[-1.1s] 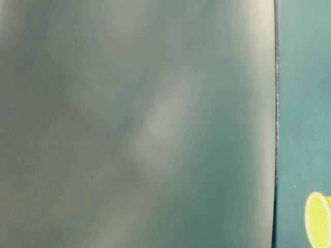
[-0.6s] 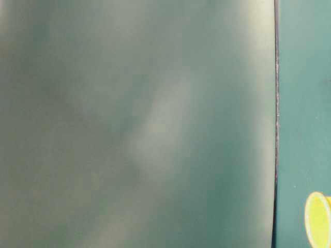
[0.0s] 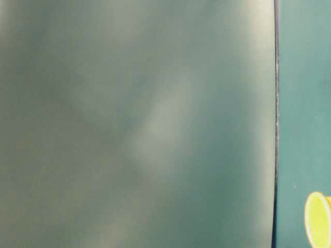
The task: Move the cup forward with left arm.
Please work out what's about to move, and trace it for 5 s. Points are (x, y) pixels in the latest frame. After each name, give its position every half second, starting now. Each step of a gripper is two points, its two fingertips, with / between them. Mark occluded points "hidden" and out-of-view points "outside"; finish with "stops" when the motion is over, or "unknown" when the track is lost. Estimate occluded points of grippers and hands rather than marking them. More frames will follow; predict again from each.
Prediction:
yellow cup: (322, 221) (322, 221) (322, 221) (322, 221) (321, 216) (321, 210) (320, 211) (319, 216) hidden hidden hidden
gripper: outside outside (269, 234)/(283, 246) (305, 236)/(319, 247) (317, 226)/(330, 241) (317, 213)/(330, 234) (318, 215)/(330, 238) (318, 218)/(330, 247) outside outside outside

